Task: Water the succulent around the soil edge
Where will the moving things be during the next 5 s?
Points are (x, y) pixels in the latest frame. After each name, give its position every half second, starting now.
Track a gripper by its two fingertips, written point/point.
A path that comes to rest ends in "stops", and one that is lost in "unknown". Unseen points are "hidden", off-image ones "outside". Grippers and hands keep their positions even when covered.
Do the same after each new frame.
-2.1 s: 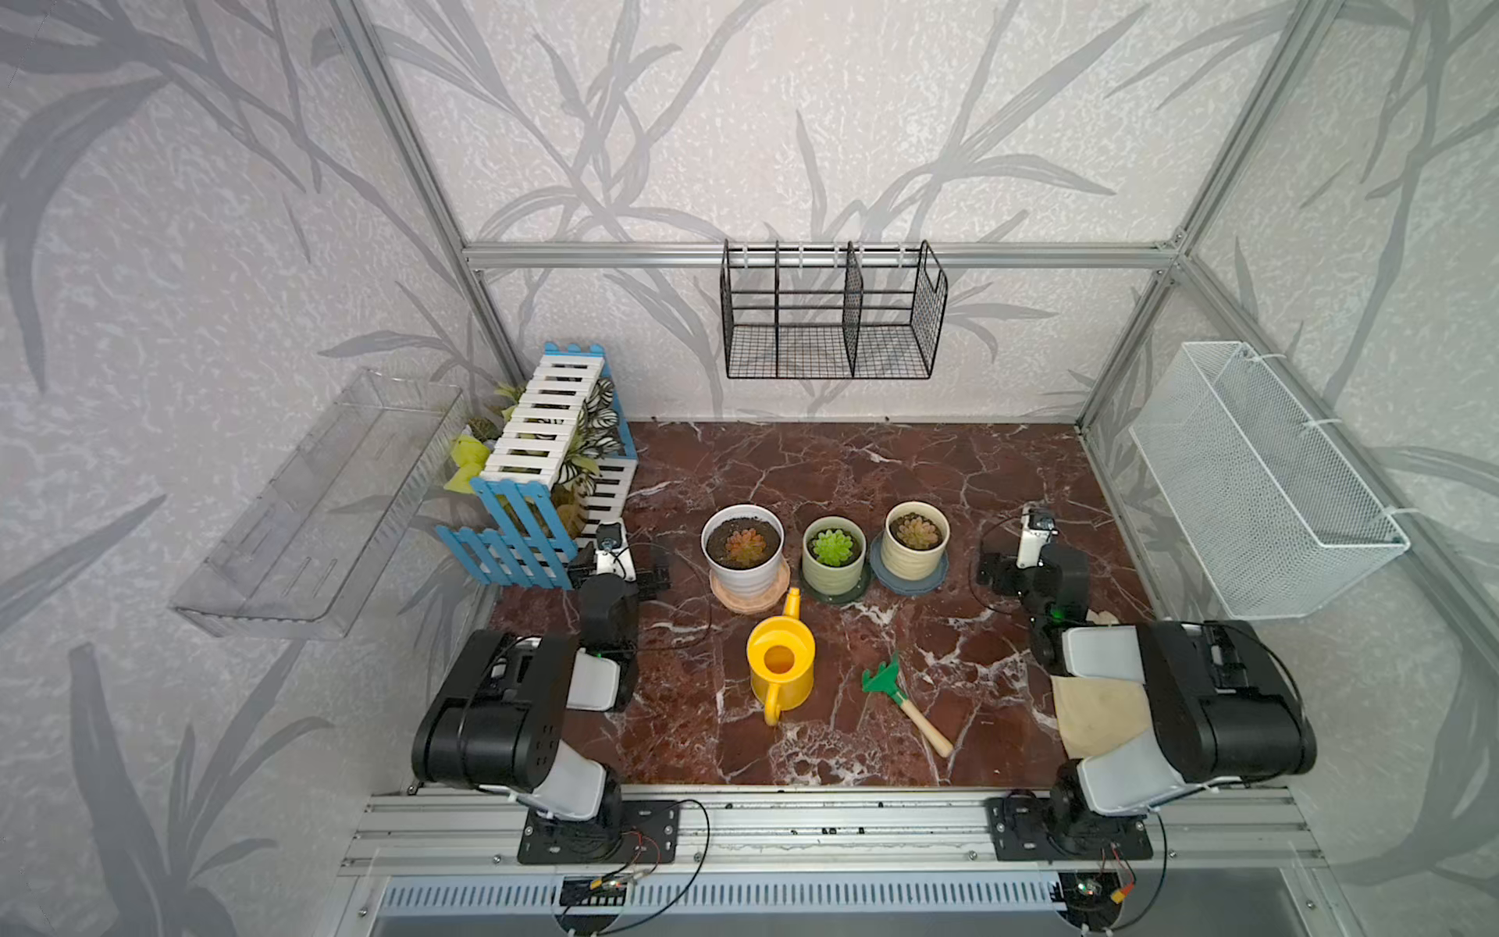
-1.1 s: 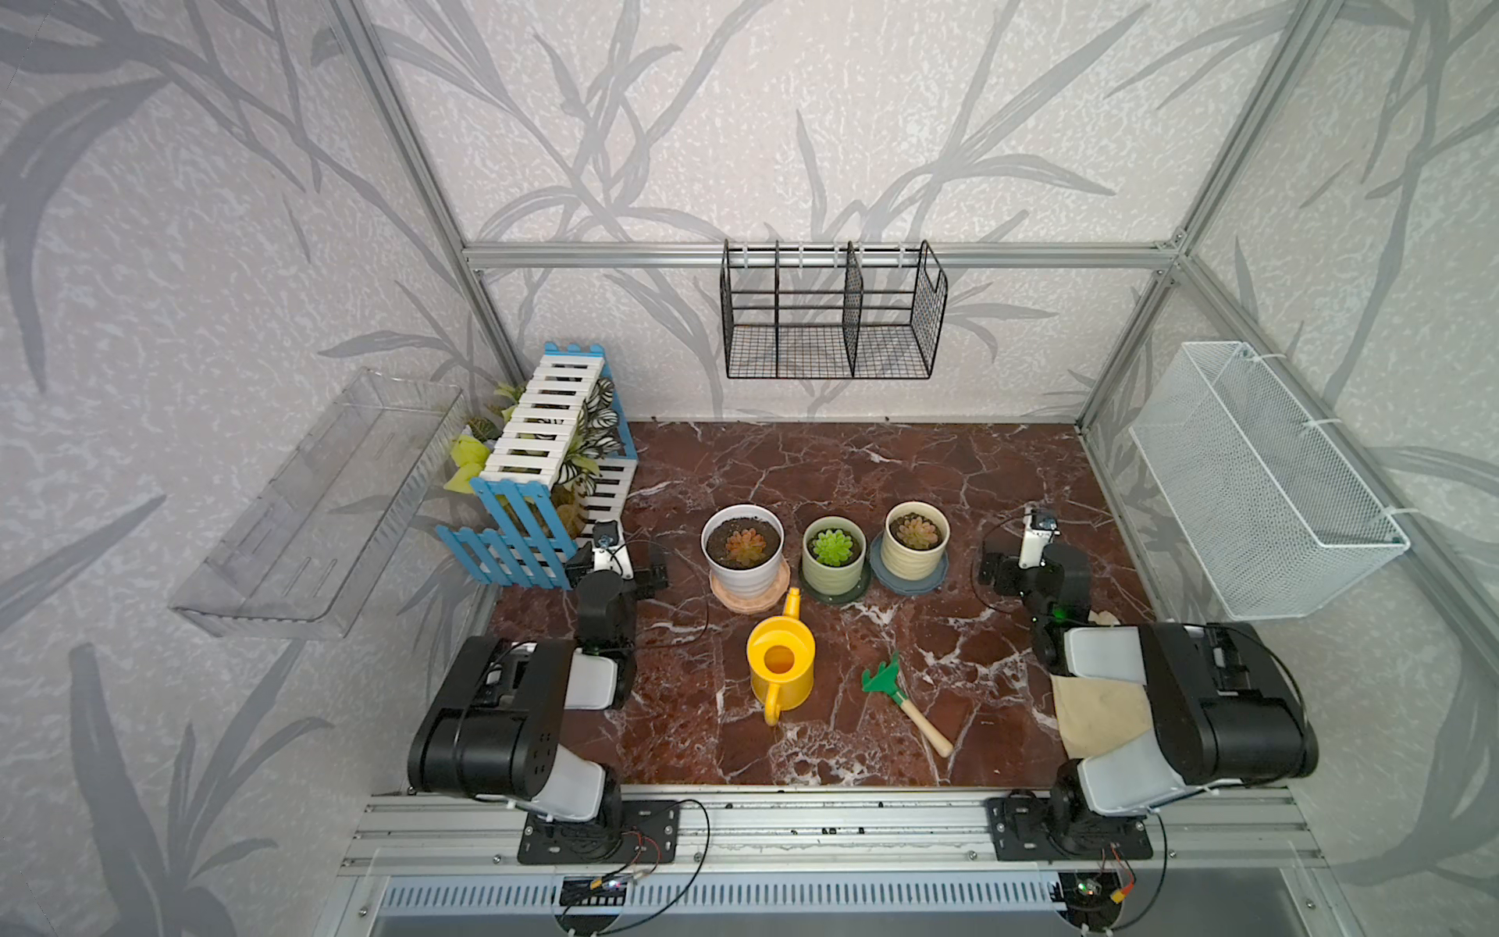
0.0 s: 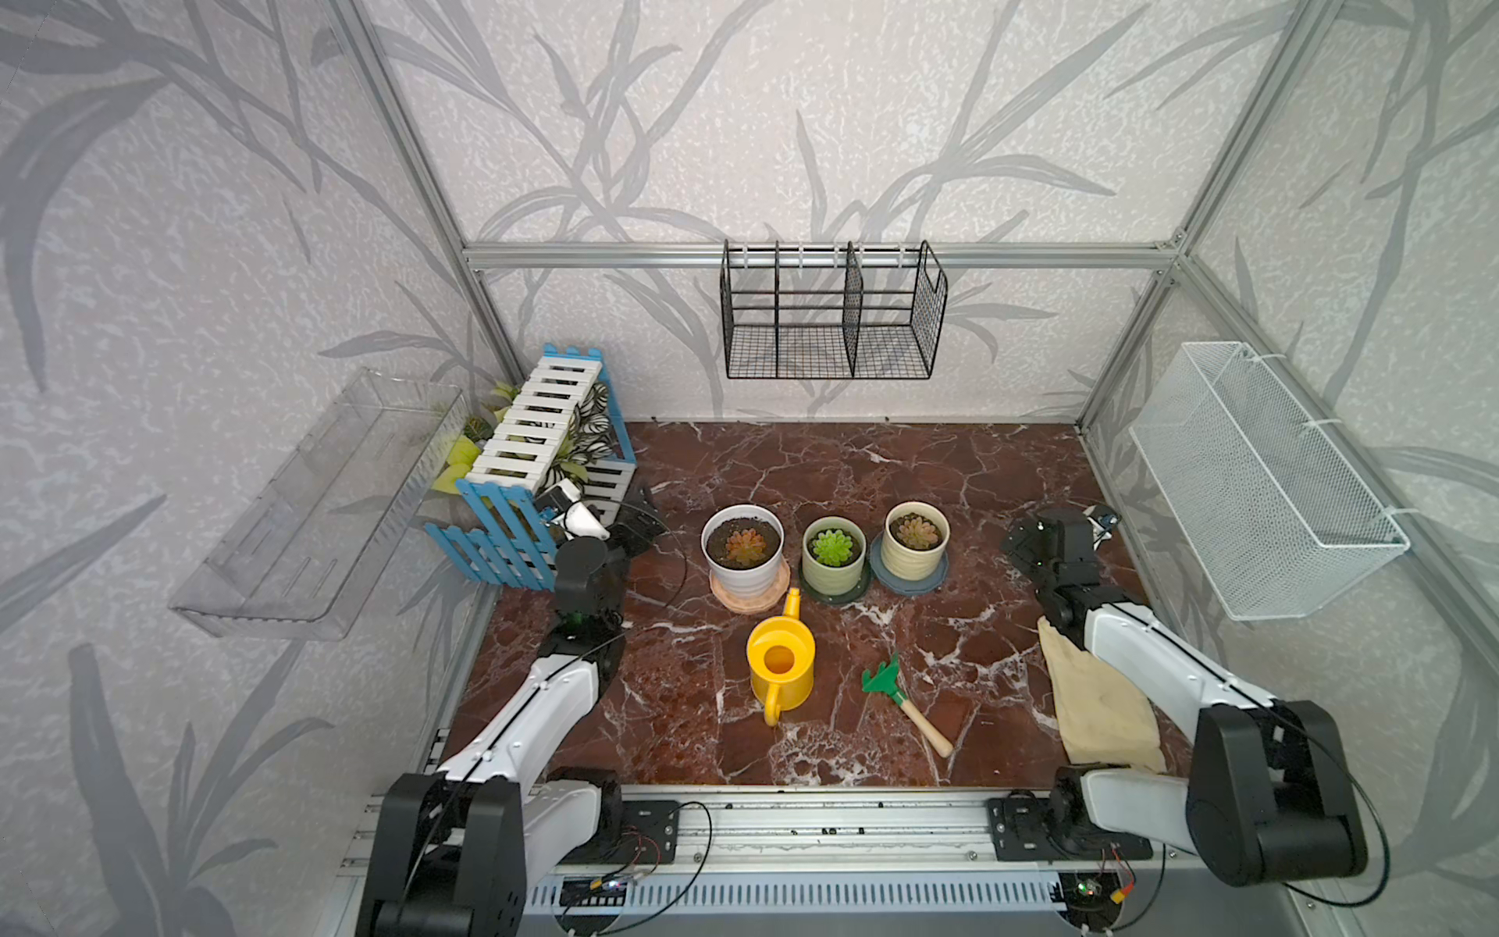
yellow watering can: (780, 661) (780, 661) (780, 661) (780, 661) (774, 653) (792, 646) (838, 632) (864, 604) (877, 598) (883, 591) (895, 597)
robot's left gripper: (600, 506)/(646, 482) (719, 562)/(755, 565) (759, 672)/(790, 688) (760, 697)/(787, 711) (755, 684)/(770, 689) (766, 686)/(774, 690) (832, 674)/(840, 680) (860, 614)/(869, 619) (877, 611)/(886, 617) (873, 595)/(882, 600) (886, 600)/(895, 604)
robot's right gripper: (1019, 529)/(1064, 567) (954, 547)/(1006, 569) (949, 543)/(1003, 563) (954, 540)/(1008, 560) (955, 540)/(1010, 560) (956, 541)/(1010, 562) (966, 536)/(1020, 560) (982, 540)/(1036, 569) stops

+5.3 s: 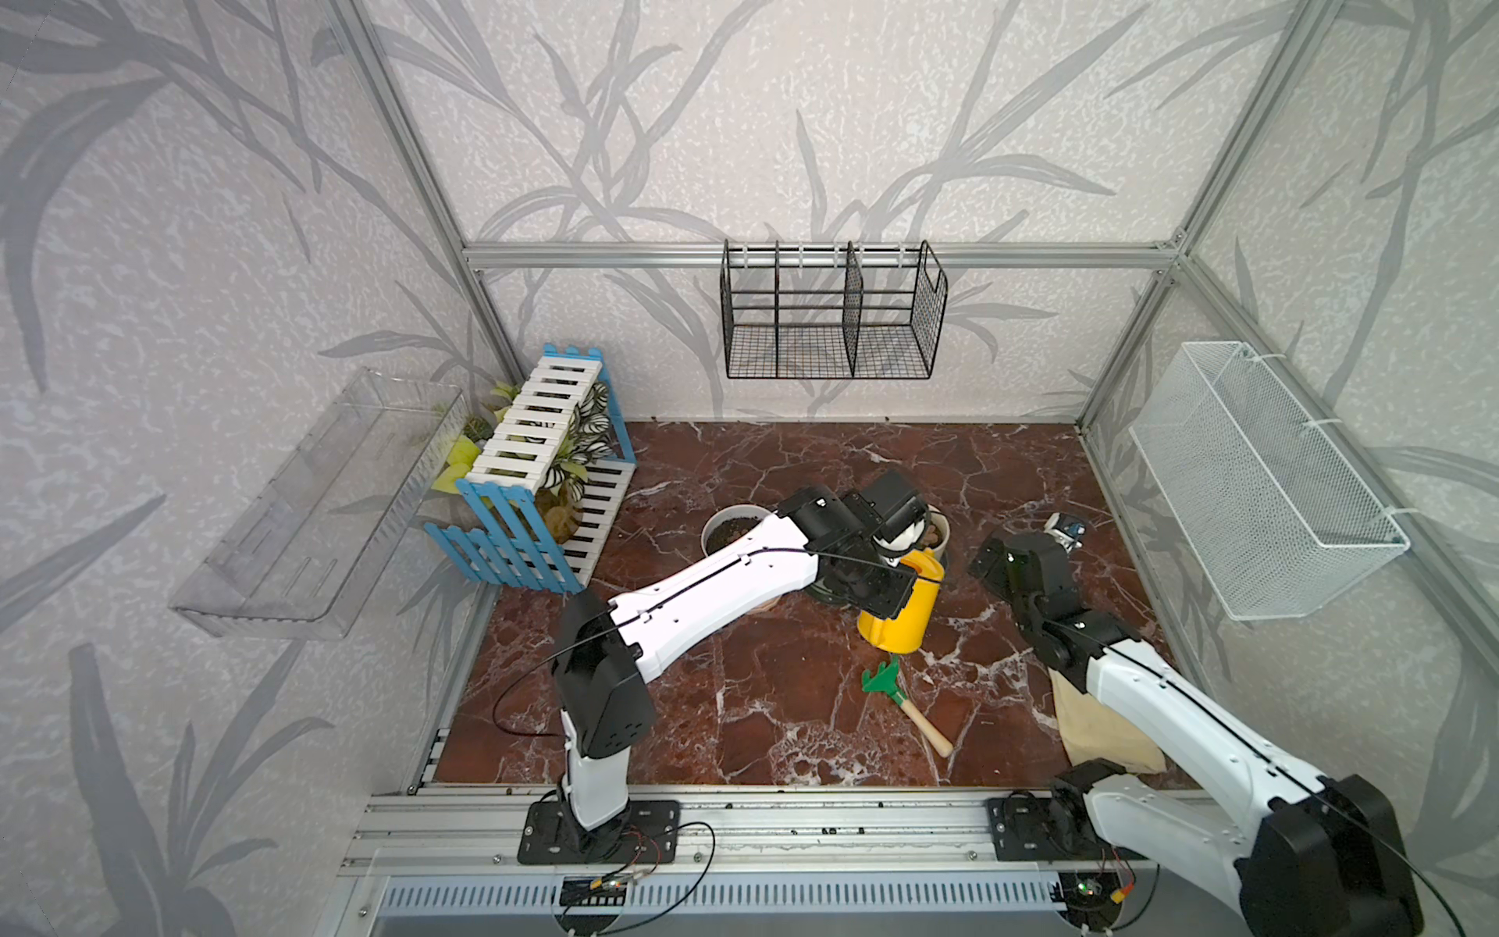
yellow watering can: (902, 600) (888, 599) (888, 587) (897, 595) (907, 588) (887, 591) (867, 595) (840, 591) (806, 607) stops
robot's left gripper: (890, 604)/(898, 608) (867, 596)/(876, 599) (876, 592)/(885, 596) (887, 601)/(896, 605) (899, 593)/(907, 597) (871, 609)/(880, 613) (848, 608)/(856, 612) (818, 601)/(826, 605) (790, 618)/(798, 622) (789, 627)/(797, 632) (804, 627)/(813, 631)
robot's right gripper: (989, 544)/(1041, 575) (989, 544)/(1041, 575) (989, 545)/(1041, 576) (989, 545)/(1041, 576) (989, 545)/(1041, 576) (988, 545)/(1040, 576) (960, 549)/(1011, 573) (931, 591)/(975, 599) (914, 599)/(959, 605) stops

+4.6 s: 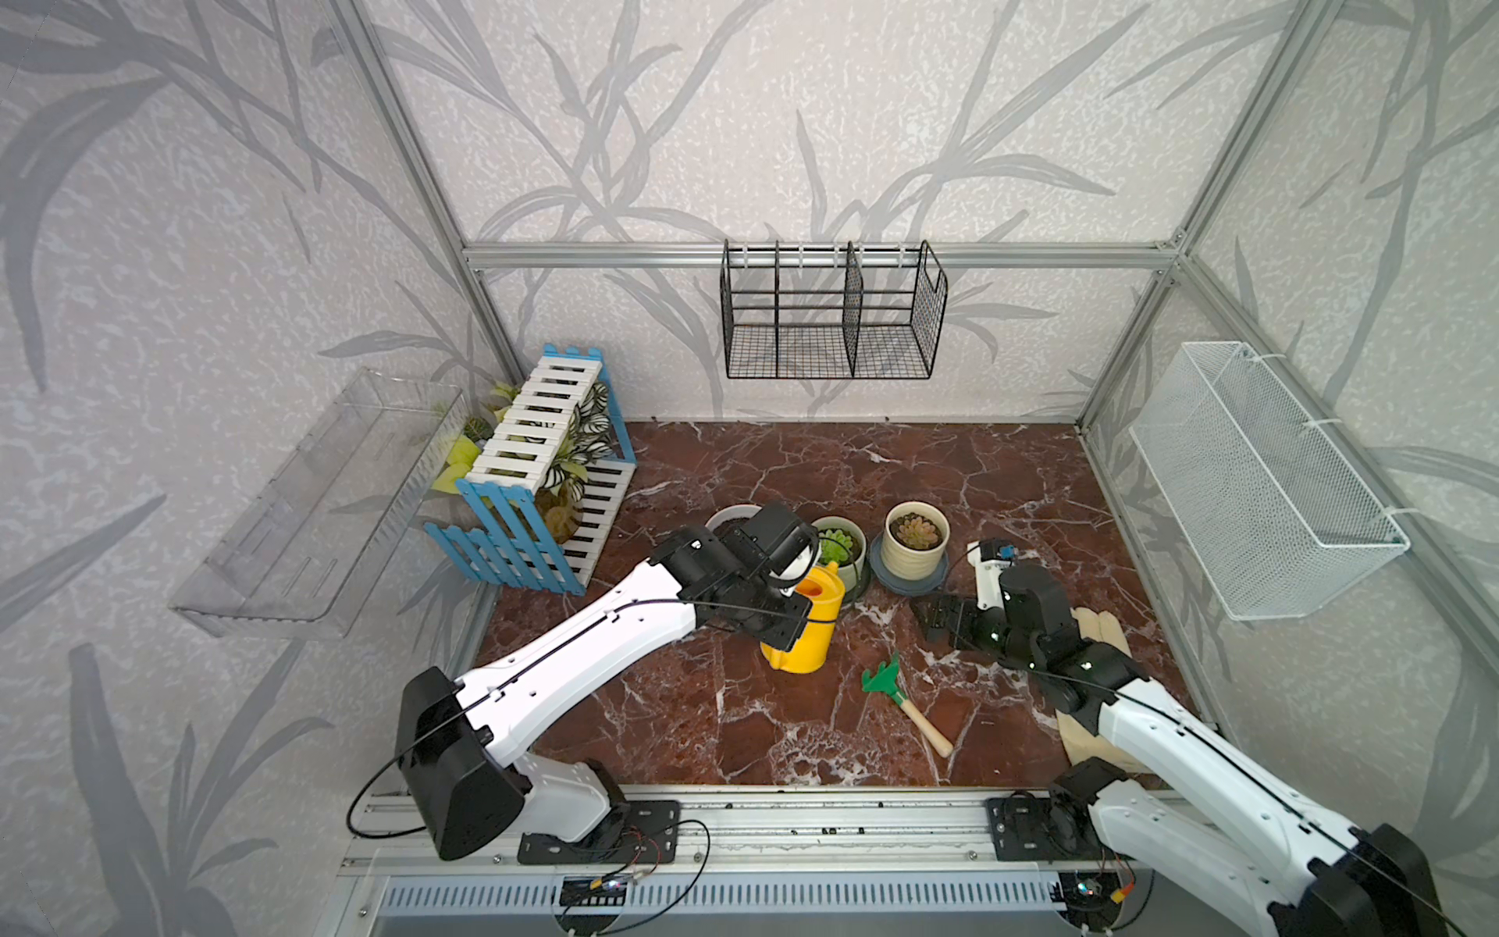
yellow watering can: (803, 618) (807, 618) (800, 614) (807, 614) (819, 617) (810, 613) (805, 611) (811, 616) (778, 623) (728, 635) (724, 623)
robot's left gripper: (791, 628)/(800, 632) (804, 627)/(812, 631) (778, 620)/(787, 624) (796, 621)/(804, 625) (809, 626)/(817, 629) (791, 619)/(800, 623) (794, 622)/(802, 626) (809, 627)/(816, 631) (757, 643)/(766, 646) (710, 652)/(719, 654) (709, 638)/(719, 639)

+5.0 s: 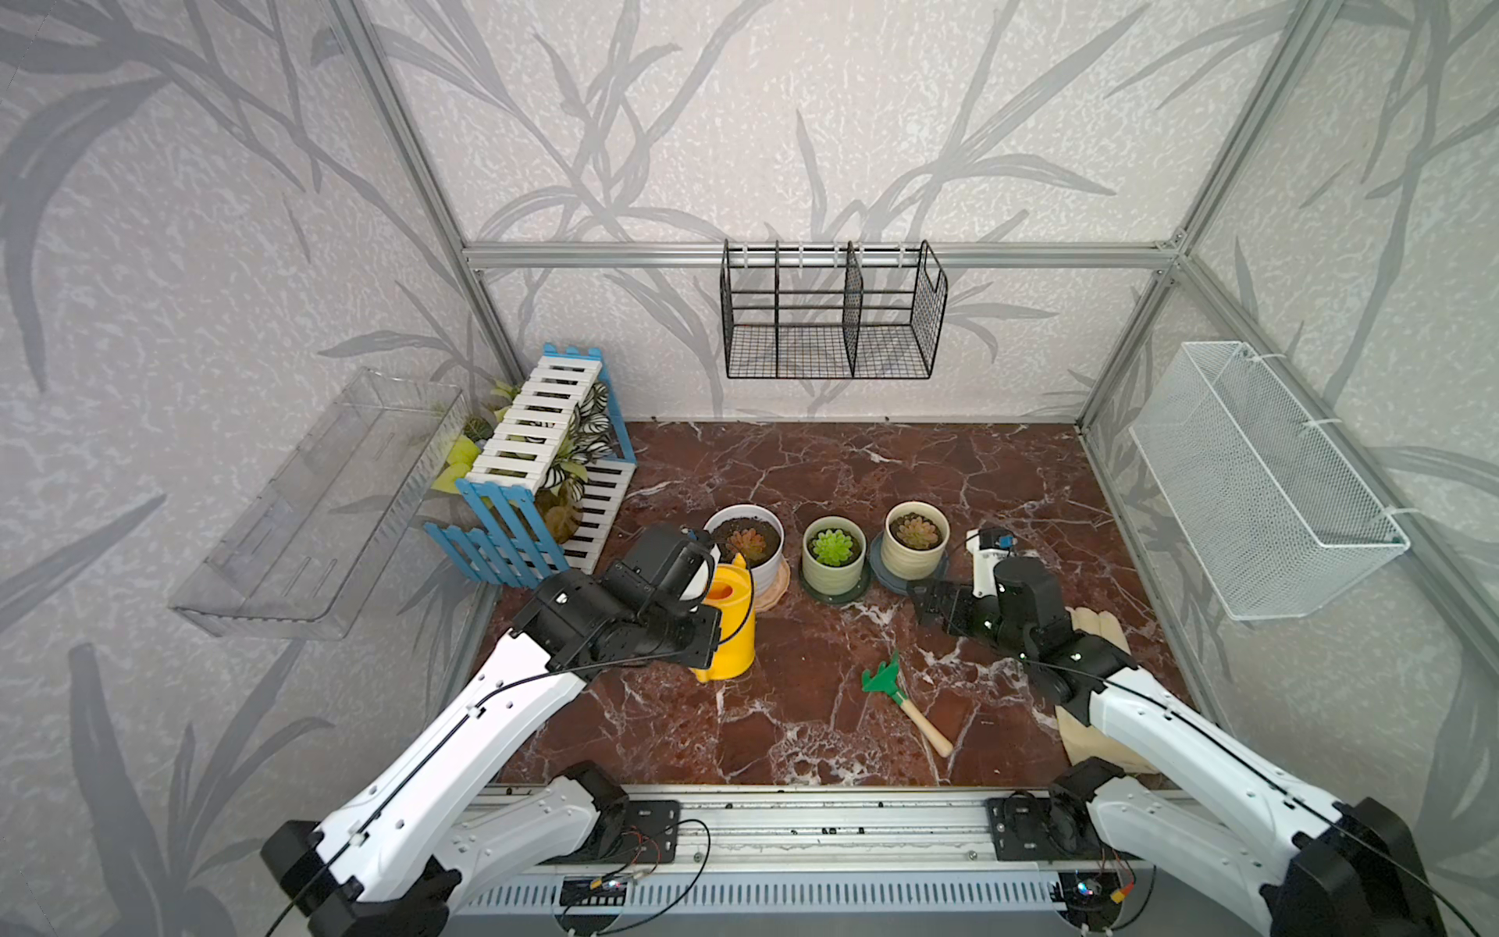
yellow watering can: (724, 623) (753, 615) (747, 618) (730, 627) (740, 632) (727, 629) (722, 626) (740, 627) (783, 628) (818, 631) (841, 632)
robot's left gripper: (709, 637)/(719, 639) (741, 629)/(750, 630) (724, 632)/(733, 633) (712, 643)/(721, 643) (737, 641)/(746, 642) (721, 641)/(730, 641) (706, 640)/(715, 641) (724, 638)/(732, 639) (773, 659)/(781, 661) (810, 665)/(819, 669) (824, 677)/(850, 689)

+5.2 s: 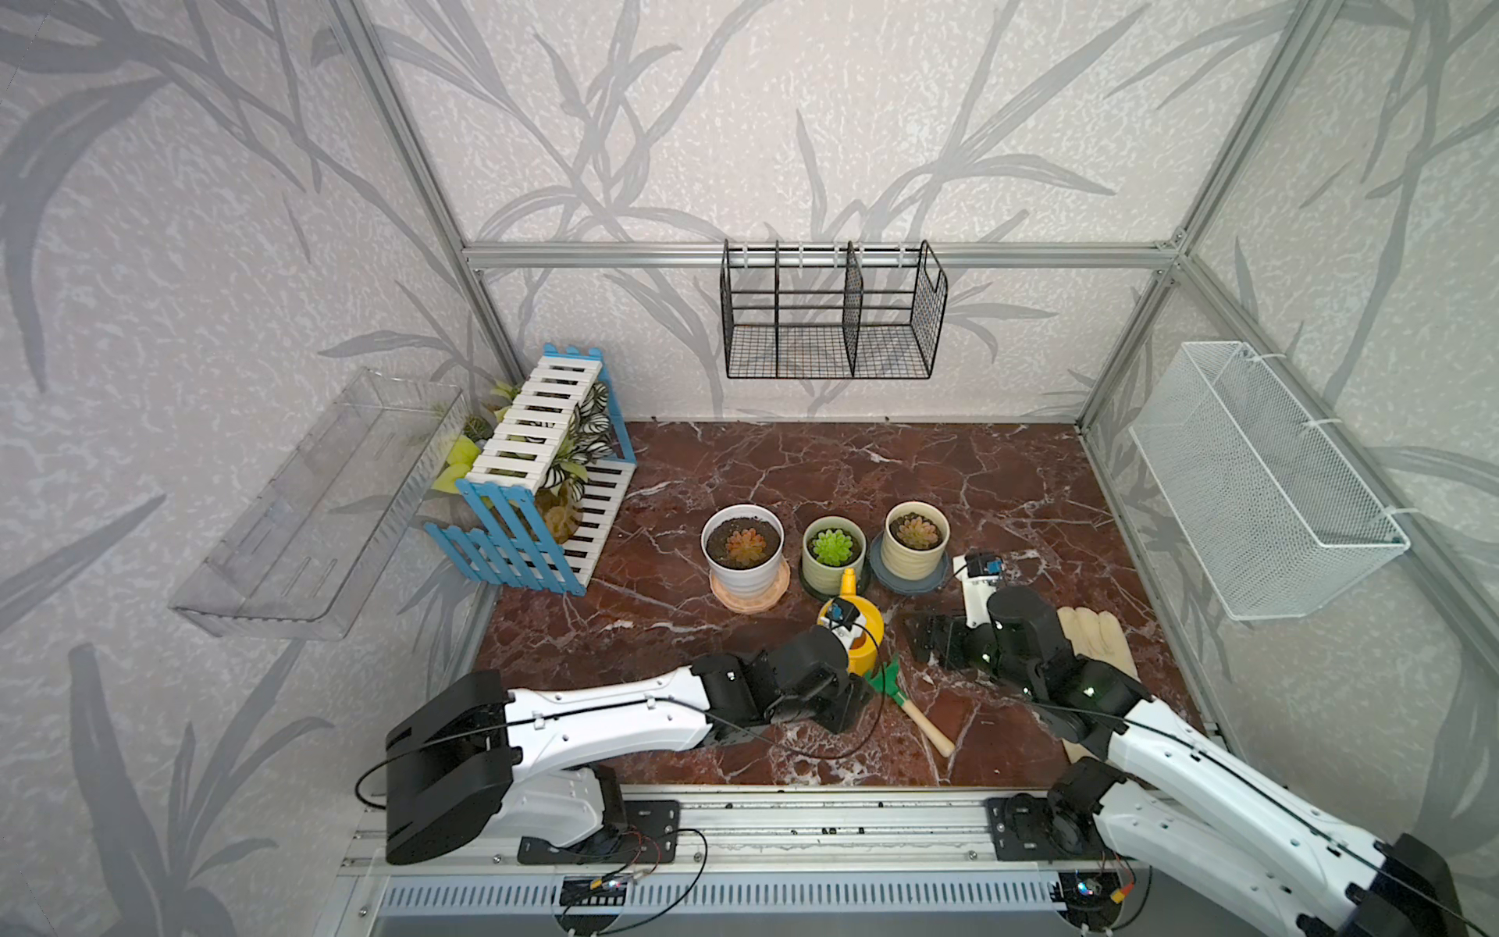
yellow watering can: (850, 632) (854, 636) (852, 639) (849, 639) (841, 644) (828, 642) (800, 627) (788, 617) (802, 609) (807, 610) (793, 612)
robot's left gripper: (846, 679)/(872, 694) (829, 638)/(858, 652) (766, 615)/(801, 625) (755, 617)/(792, 627) (729, 606)/(792, 619) (694, 582)/(755, 586) (689, 582)/(752, 590) (675, 581)/(739, 590) stops
robot's right gripper: (900, 618)/(948, 614) (880, 675)/(921, 654) (854, 695)/(884, 671) (860, 678)/(870, 670) (857, 685)/(863, 679) (861, 665)/(867, 659) (821, 645)/(827, 641) (798, 626)/(804, 622) (821, 622)/(829, 618) (827, 620)/(834, 617) (796, 625)/(802, 621)

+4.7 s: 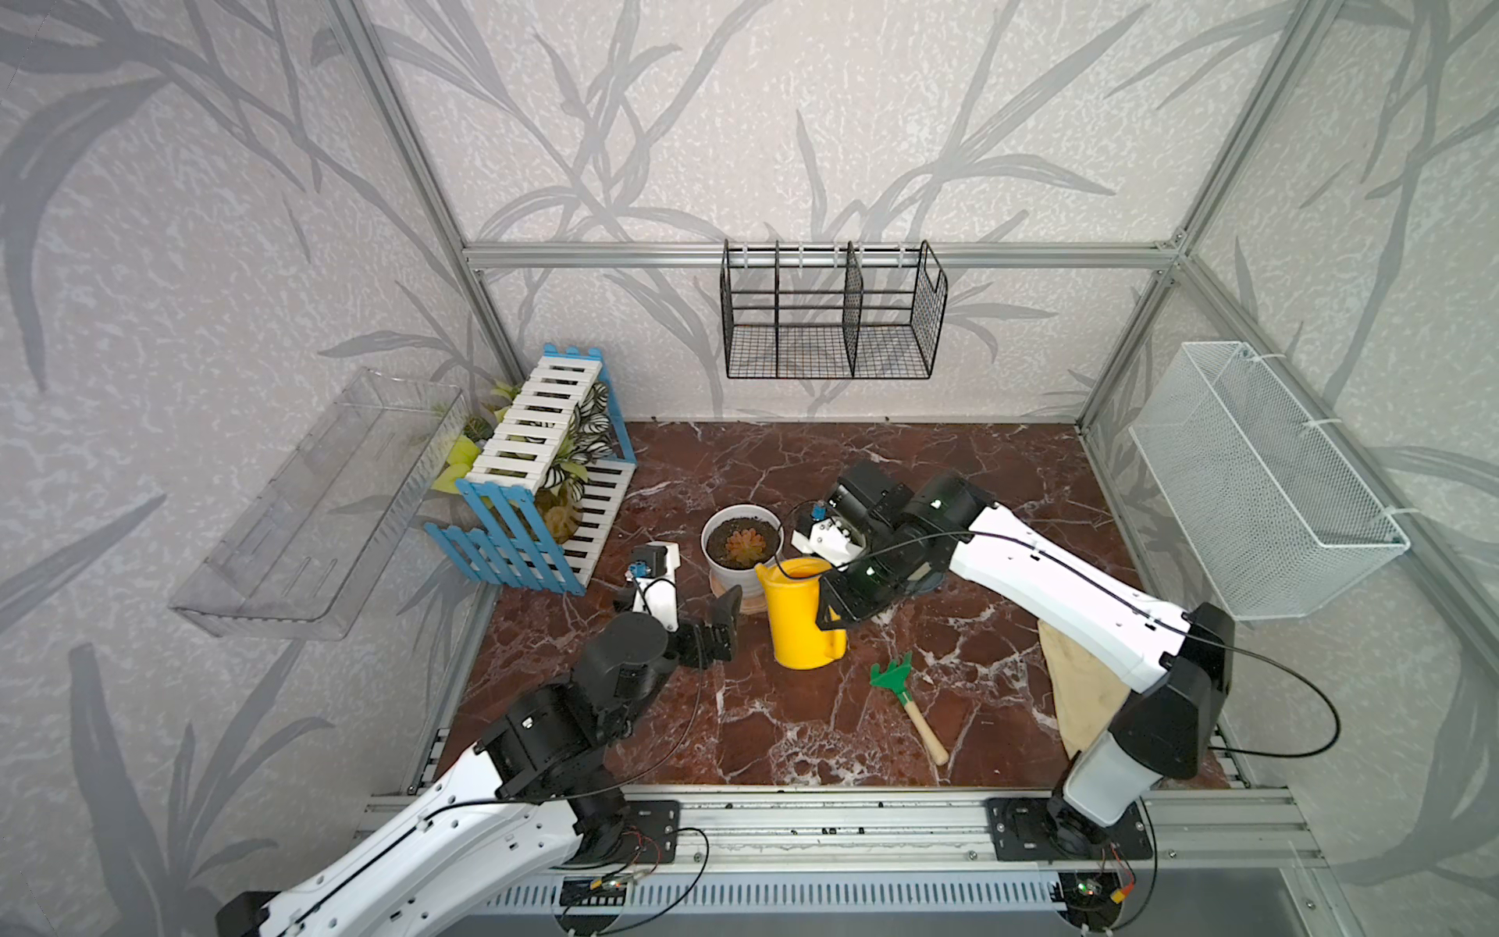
yellow watering can: (803, 614) (786, 610) (803, 590) (796, 600) (785, 609) (822, 597) (863, 607) (865, 617) (885, 610) stops
robot's right gripper: (819, 627)/(826, 623) (795, 623)/(802, 619) (819, 606)/(826, 603) (812, 616)/(819, 612) (806, 621)/(813, 617) (839, 610)/(846, 607) (883, 628)/(890, 625) (881, 637)/(888, 635) (901, 630)/(908, 628) (887, 642)/(894, 640) (893, 641)/(900, 639)

